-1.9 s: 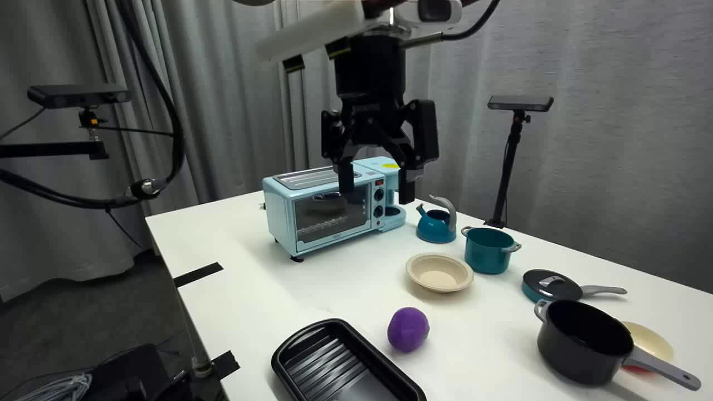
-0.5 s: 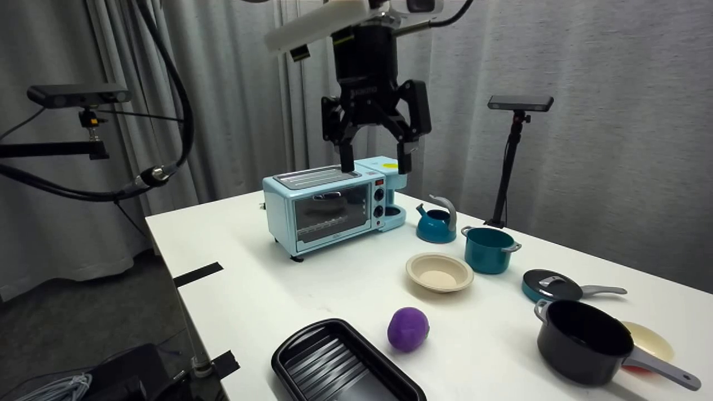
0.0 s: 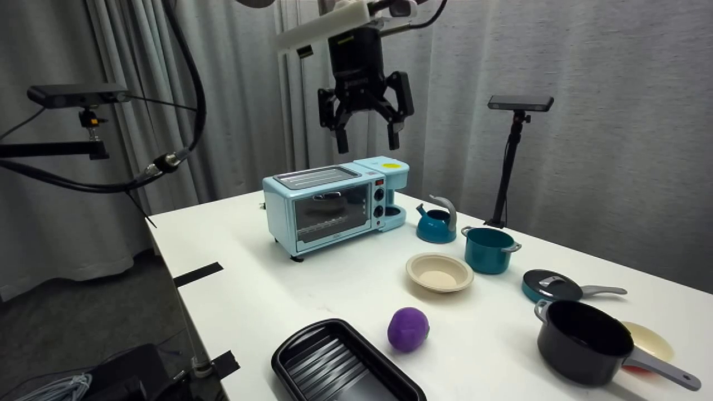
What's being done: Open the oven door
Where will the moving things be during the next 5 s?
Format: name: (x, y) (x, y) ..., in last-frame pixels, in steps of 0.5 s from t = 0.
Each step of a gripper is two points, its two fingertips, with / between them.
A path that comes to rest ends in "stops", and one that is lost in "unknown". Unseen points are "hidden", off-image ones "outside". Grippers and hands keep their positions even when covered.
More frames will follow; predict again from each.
gripper: (395, 149)/(347, 153) (378, 147)/(336, 151) (369, 154)/(331, 156) (363, 164)/(328, 165) (361, 164)/(326, 165) (362, 174)/(329, 175) (364, 182)/(332, 184) (367, 187)/(336, 189) (369, 191)/(338, 193) (370, 197)/(339, 202) (369, 195)/(339, 202)

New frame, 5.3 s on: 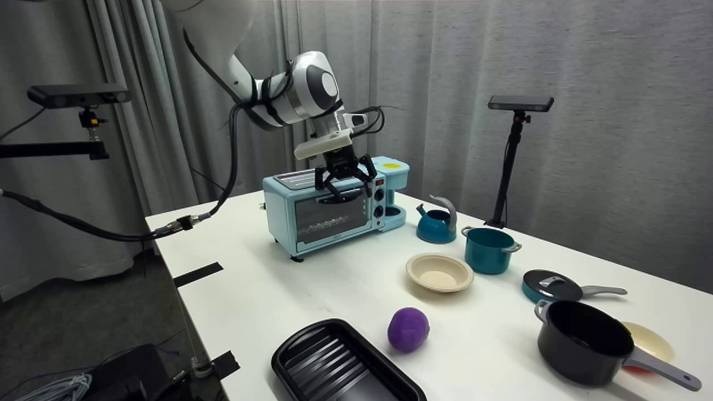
glass oven door with black handle: (334, 215) (335, 216) (336, 217) (339, 220) (342, 222) (344, 227) (347, 234) (350, 244) (352, 252) stops
gripper: (370, 195)/(340, 202) (372, 196)/(342, 202) (376, 198)/(346, 204) (382, 209)/(352, 214) (385, 211)/(354, 218) (391, 218)/(360, 227) (398, 227)/(367, 239) (401, 238)/(371, 251) (394, 240)/(366, 254) stops

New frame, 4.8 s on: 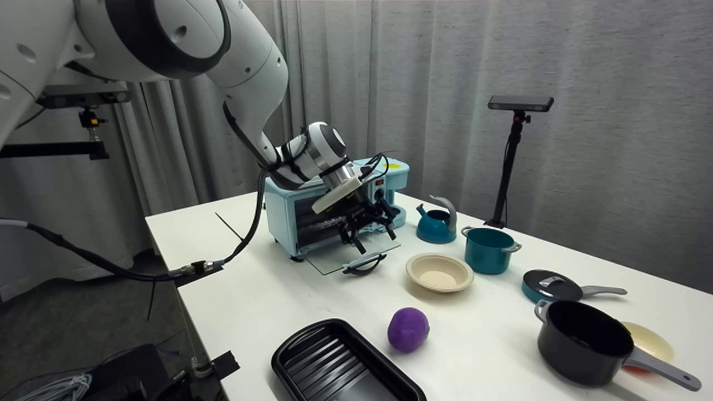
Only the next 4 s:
gripper: (393, 238)/(366, 252) (392, 231)/(364, 245) (389, 225)/(361, 236) (385, 216)/(357, 226) (384, 210)/(355, 217) (380, 205)/(350, 210) (374, 208)/(344, 212) stops

